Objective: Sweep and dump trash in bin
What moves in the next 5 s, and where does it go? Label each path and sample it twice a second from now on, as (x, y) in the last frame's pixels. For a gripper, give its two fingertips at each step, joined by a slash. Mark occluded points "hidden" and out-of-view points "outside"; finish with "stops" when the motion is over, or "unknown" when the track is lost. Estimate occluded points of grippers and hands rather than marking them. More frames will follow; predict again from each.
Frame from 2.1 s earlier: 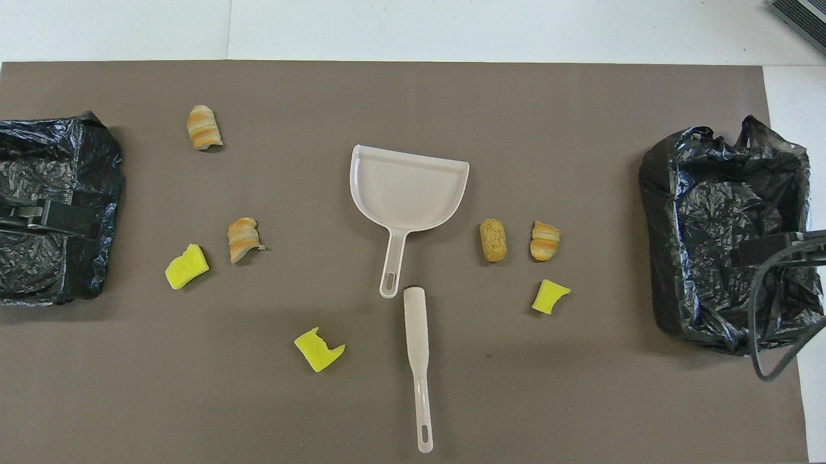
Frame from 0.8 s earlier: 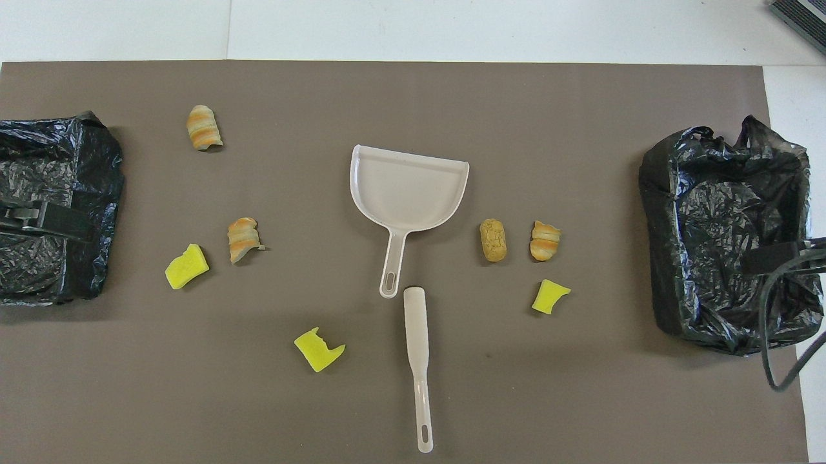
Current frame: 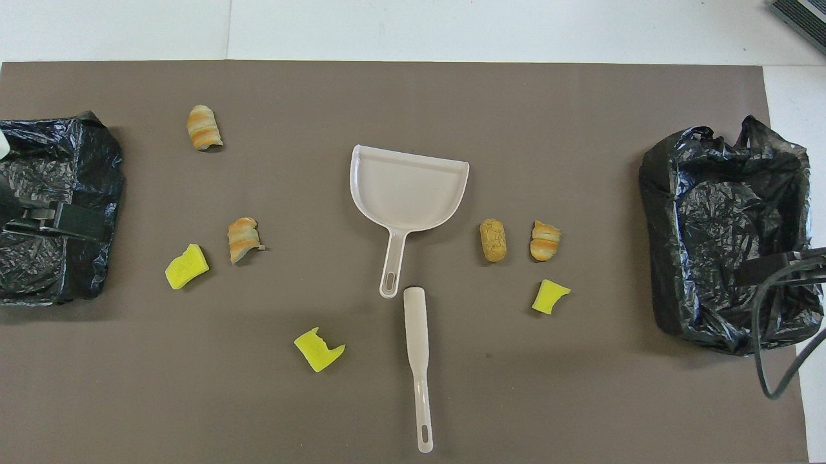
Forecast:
beige dustpan: (407, 200) (407, 200) (407, 200) (407, 200) (407, 200) (407, 200) (407, 200) (411, 200) (426, 190) (448, 176) (494, 177)
robot's left gripper: (144, 233)/(80, 228) (261, 252)/(203, 247) (352, 319)/(297, 313) (424, 384)/(372, 376) (443, 402)/(394, 391) (436, 397)/(407, 391) (438, 401)/(410, 396) (441, 408)/(414, 403) (440, 407)/(415, 402) (436, 403)/(422, 400) (411, 381)/(396, 380)
robot's right gripper: (810, 285)/(738, 289) (713, 261)/(646, 259) (606, 225)/(549, 219) (524, 241)/(472, 231) (445, 268)/(397, 254) (422, 262)/(376, 247) (417, 277)/(372, 263) (402, 278)/(386, 273) (427, 265)/(410, 262) (528, 247)/(511, 252) (591, 232)/(582, 247)

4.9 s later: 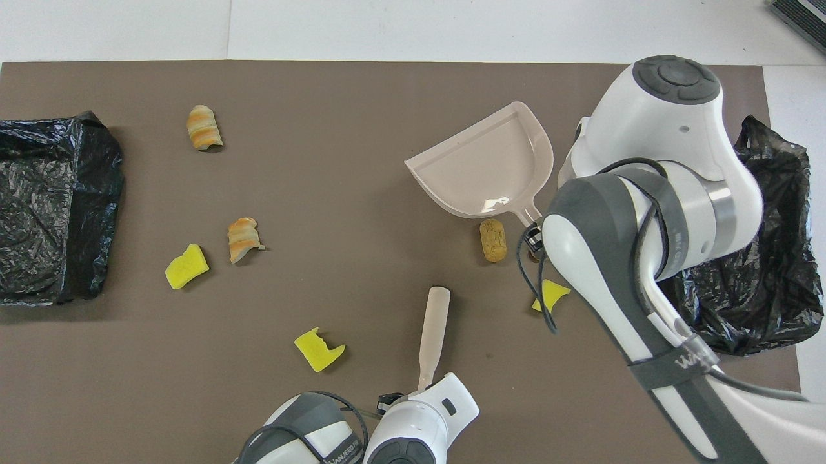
beige dustpan: (492, 170) (505, 205) (476, 228) (447, 245) (425, 255) (422, 256) (419, 256) (421, 257) (426, 257) stops
beige hand brush: (429, 363) (342, 305) (285, 264) (223, 212) (160, 146) (171, 150) (196, 207) (206, 239) (147, 271) (155, 288) (211, 282)
striped bread piece: (204, 128) (204, 128) (204, 128) (204, 128) (204, 128) (210, 142) (238, 191) (267, 220) (272, 222) (278, 222) (285, 222)
striped bread piece: (244, 240) (244, 240) hidden (244, 240) (244, 240) (244, 240) (244, 245) (245, 257) (246, 258) (253, 258) (268, 253)
yellow sponge chunk: (187, 267) (187, 267) hidden hidden (187, 267) (187, 267) (187, 267) (187, 267) (187, 267) (202, 260) (241, 240)
robot's left gripper: (420, 388)/(406, 387) (347, 338)/(331, 339) (253, 274)/(238, 273) (175, 211)/(159, 206) (150, 172)/(136, 165) (150, 196)/(138, 188) (191, 259)/(181, 251) (192, 277)/(180, 269) (141, 302)/(125, 301) (153, 337)/(138, 338) (223, 318)/(210, 318)
robot's right gripper: (589, 237)/(578, 251) (598, 219)/(595, 236) (546, 237)/(545, 254) (523, 247)/(523, 264) (508, 251)/(507, 268) (502, 251)/(502, 268) (503, 251)/(502, 267) (513, 248)/(513, 265) stops

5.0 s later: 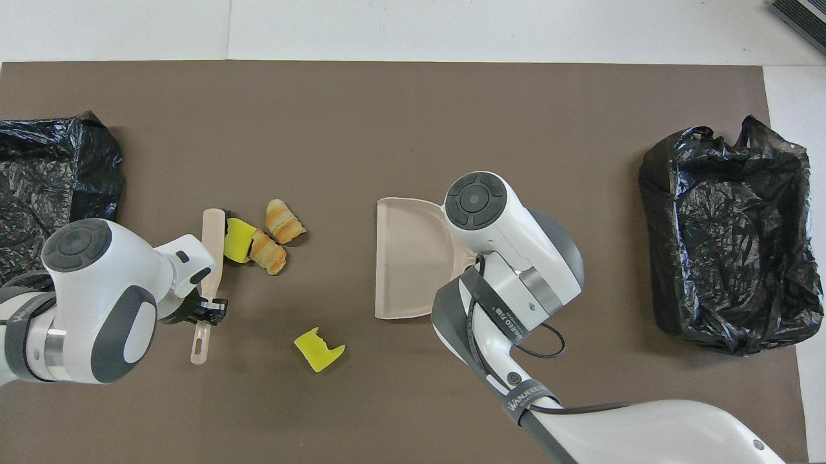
beige hand brush: (209, 282) (243, 277) (290, 286) (354, 315) (375, 321) (340, 290) (367, 301) (367, 322) (345, 365) (323, 392) (310, 402)
striped bread piece: (284, 222) (301, 218) (339, 210) (349, 223) (352, 228) (356, 229) (381, 240) (381, 250) (350, 268) stops
striped bread piece: (267, 253) (293, 260) (343, 271) (404, 282) (426, 286) stops
yellow sponge chunk: (239, 240) (273, 239) (325, 249) (387, 267) (410, 272) (404, 269) stops
robot's left gripper: (220, 319)/(206, 319) (265, 317)/(252, 315) (324, 339)/(311, 336) (381, 364)/(367, 361) (339, 327)/(325, 327) (310, 302)/(296, 302) (367, 340)/(354, 337) (367, 362)/(353, 358) (353, 393)/(337, 395) (328, 430)/(313, 436) (345, 421)/(331, 430)

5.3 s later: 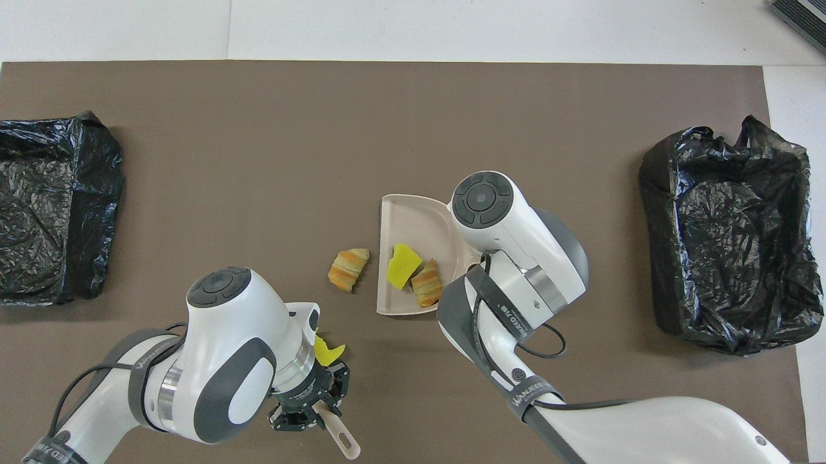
beige dustpan: (431, 255) (431, 255) (431, 255) (433, 254) (434, 254) (434, 254) (450, 236) (470, 214) (504, 194) (629, 194) (778, 219)
beige hand brush: (307, 397) (330, 376) (352, 327) (383, 302) (409, 305) (394, 292) (376, 322) (358, 364) (355, 392) (370, 394) (374, 394)
striped bread piece: (348, 268) (348, 268) (358, 253) (388, 228) (402, 219) (403, 218) (419, 200) (440, 178) (474, 157) (597, 156) (745, 181)
striped bread piece: (426, 284) (426, 284) (426, 284) (429, 278) (435, 270) (436, 268) (451, 256) (470, 242) (504, 227) (626, 229) (775, 255)
yellow sponge chunk: (404, 266) (404, 266) (404, 266) (418, 254) (428, 247) (426, 247) (443, 231) (465, 211) (500, 191) (623, 190) (773, 214)
notched yellow sponge piece: (320, 351) (344, 334) hidden (417, 290) (425, 291) (424, 288) (428, 271) (435, 250) (461, 230) (586, 233) (738, 260)
robot's left gripper: (339, 411)/(327, 422) (368, 407)/(357, 418) (387, 340)/(376, 350) (409, 325)/(396, 331) (435, 342)/(421, 346) (400, 310)/(387, 315) (346, 322)/(331, 327) (339, 377)/(324, 380) (380, 433)/(365, 435) (393, 438)/(378, 442) (405, 413)/(359, 425)
robot's right gripper: (515, 250)/(514, 266) (515, 250)/(514, 266) (515, 250)/(514, 266) (516, 249)/(515, 265) (516, 249)/(515, 265) (516, 249)/(515, 265) (516, 249)/(515, 265) (530, 235)/(526, 252) (628, 200)/(626, 218) (787, 213)/(786, 232) outside

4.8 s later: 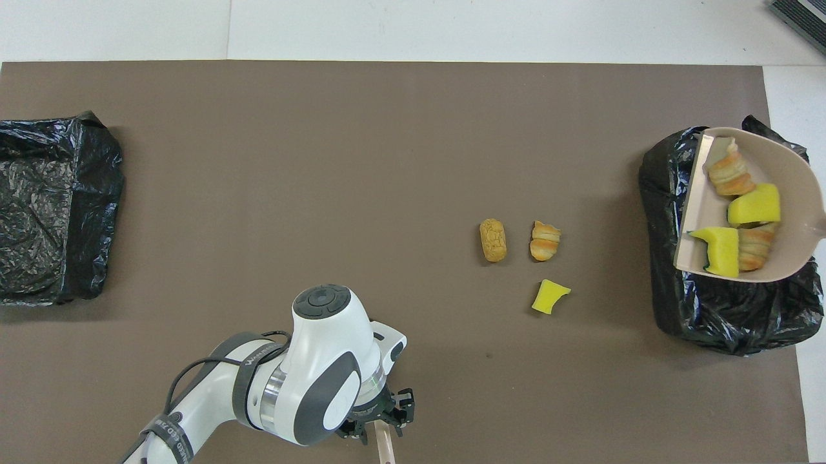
beige dustpan: (761, 208) (806, 239) (808, 240) (803, 238) (806, 235) (813, 235) (821, 235) (821, 241) (768, 229) (661, 192) (537, 172)
striped bread piece: (729, 169) (773, 204) (763, 210) (738, 211) (707, 228) (698, 233) (697, 233) (697, 233) hidden (697, 233) (697, 233)
striped bread piece: (755, 246) (812, 271) (809, 270) (783, 271) (761, 269) (750, 267) (743, 265) (738, 264) hidden hidden hidden
yellow sponge chunk: (755, 205) (804, 231) (801, 232) (789, 234) (795, 233) (777, 230) (749, 228) (727, 227) hidden hidden hidden
notched yellow sponge piece: (718, 249) (775, 280) (772, 281) (739, 284) (730, 287) (730, 290) (732, 293) (733, 295) (733, 295) hidden hidden
robot's left gripper: (403, 430)/(371, 438) (359, 349)/(308, 362) (266, 269)/(216, 278) (185, 216)/(129, 221) (134, 220)/(70, 217) (117, 219)/(52, 217) (105, 215)/(37, 216) (102, 216)/(33, 216) stops
robot's right gripper: outside outside outside outside outside outside outside outside outside (763, 216)/(753, 236) (590, 239)/(572, 249)

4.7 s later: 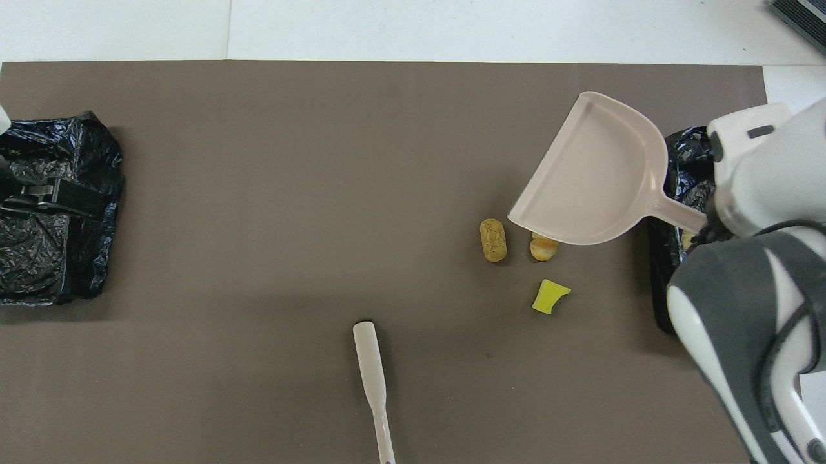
beige dustpan: (603, 177) (475, 168) (385, 180) (367, 194) stops
beige hand brush: (374, 394) (374, 394) (374, 394) (374, 394) (374, 394) (374, 394) (374, 394) (374, 394) (374, 394) (374, 393) (391, 384)
robot's left gripper: (100, 218)/(31, 217) (94, 222)/(24, 222) (99, 223)/(29, 222) (107, 223)/(38, 221) (111, 223)/(43, 221) (144, 203)/(82, 201) (244, 179)/(191, 171) (333, 196)/(284, 189) (385, 239)/(338, 235) (389, 257)/(347, 256) (390, 267)/(365, 267)
robot's right gripper: (666, 230)/(650, 246) (496, 243)/(477, 247) (390, 254)/(371, 255) (379, 262)/(362, 263) (384, 262)/(362, 262) (422, 283)/(368, 286) (414, 401)/(359, 415) (425, 450)/outside (415, 450)/(373, 463) (398, 449)/(385, 453) (427, 435)/(413, 437)

